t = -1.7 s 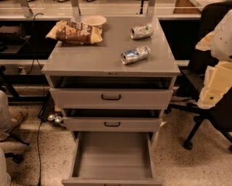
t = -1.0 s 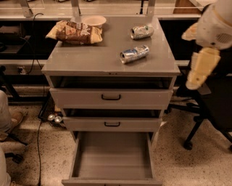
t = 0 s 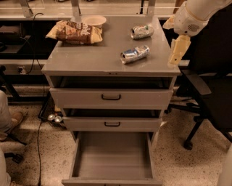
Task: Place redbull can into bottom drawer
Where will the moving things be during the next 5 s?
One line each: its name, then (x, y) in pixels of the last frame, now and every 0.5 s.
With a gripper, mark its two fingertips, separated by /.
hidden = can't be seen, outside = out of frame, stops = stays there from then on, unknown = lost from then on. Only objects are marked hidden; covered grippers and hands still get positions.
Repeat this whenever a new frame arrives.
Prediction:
blue and silver Red Bull can: (135, 54) (135, 54) (135, 54) (135, 54) (135, 54) (135, 55) (135, 54) (135, 54) (137, 53) (146, 51) (156, 54)
robot gripper: (172, 66)/(163, 27) (167, 65)/(159, 28) (161, 65)/(155, 29) (156, 65)/(150, 30) (151, 66)/(145, 32) (146, 67)/(138, 33) (141, 64)/(135, 41) (138, 60)/(134, 48) (139, 59)/(135, 46) (148, 58)/(145, 44) (158, 62)/(155, 46)

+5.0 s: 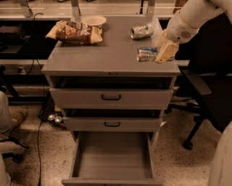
blue and silver Red Bull can: (156, 54) (153, 62) (150, 69) (138, 81) (136, 89) (134, 102) (125, 125) (118, 140) (117, 141) (120, 154) (119, 160)
robot gripper: (158, 62)/(155, 46) (154, 69)/(152, 54) (151, 76)/(149, 61) (139, 89)/(138, 74) (137, 97)/(136, 82) (134, 109)/(133, 94) (125, 132)/(125, 118) (118, 148)/(119, 134) (116, 149)/(118, 136) (118, 162)/(121, 150) (117, 168)/(120, 157)

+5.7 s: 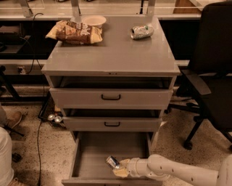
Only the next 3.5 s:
blue and silver Red Bull can: (116, 165) (113, 163) (110, 160) (107, 157) (105, 156) (105, 156) (105, 161) (106, 158)
robot gripper: (115, 173)/(117, 163) (112, 171)/(114, 161) (109, 167)/(111, 157) (106, 163)/(108, 153) (103, 162)/(105, 153) (103, 161)/(106, 151) (103, 166)/(112, 147) (114, 166)/(126, 145)

